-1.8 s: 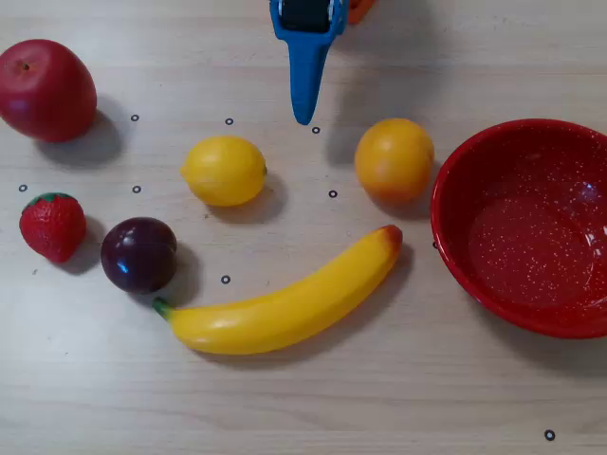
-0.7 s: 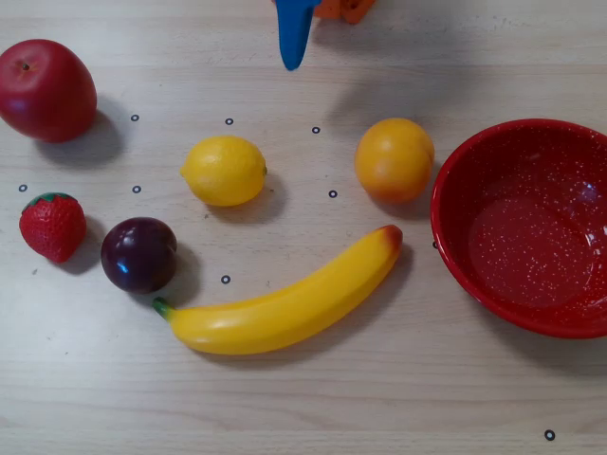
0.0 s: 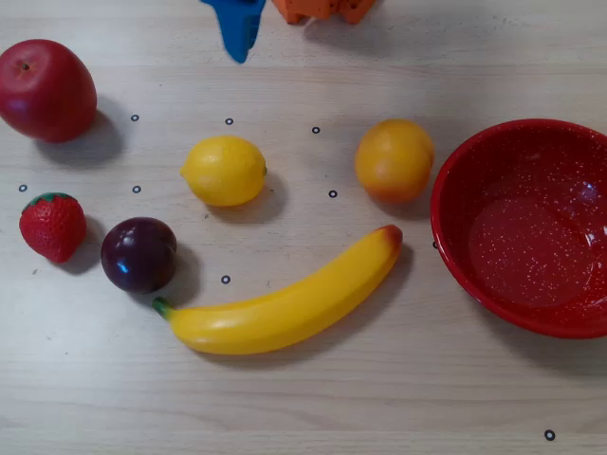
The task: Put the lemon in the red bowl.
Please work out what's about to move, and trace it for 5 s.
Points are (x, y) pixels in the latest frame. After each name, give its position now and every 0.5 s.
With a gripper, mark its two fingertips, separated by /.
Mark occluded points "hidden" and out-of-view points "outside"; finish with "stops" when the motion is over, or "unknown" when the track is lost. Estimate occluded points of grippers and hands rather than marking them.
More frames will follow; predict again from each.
yellow lemon: (224, 171) (224, 171) (224, 171) (224, 171) (224, 171) (224, 171) (224, 171) (224, 171) (225, 160) (227, 147) (252, 116)
blue gripper: (240, 62)/(249, 47) (220, 140)/(234, 79) (211, 200)/(226, 105) (217, 229)/(228, 122) (222, 244)/(229, 133) (225, 245)/(230, 136) (226, 240)/(230, 136) (227, 232)/(230, 136) (230, 216)/(231, 126) (234, 197)/(232, 113) (256, 170)/(255, 85)

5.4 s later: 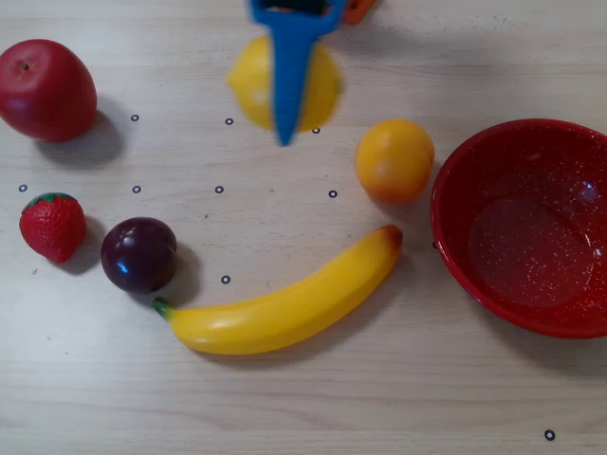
yellow lemon: (285, 83) (442, 100) (559, 147) (544, 195) (576, 245) (572, 246) (569, 248) (559, 258) (548, 268) (544, 274) (543, 279)
blue gripper: (285, 144)/(285, 55) (469, 137)/(421, 79) (605, 155)/(514, 136) (602, 225)/(508, 181) (605, 201)/(534, 172) (462, 143)/(426, 91) (317, 85)/(318, 9) (300, 119)/(305, 52) (300, 127)/(303, 100) (305, 126)/(307, 111) (310, 124)/(311, 114)

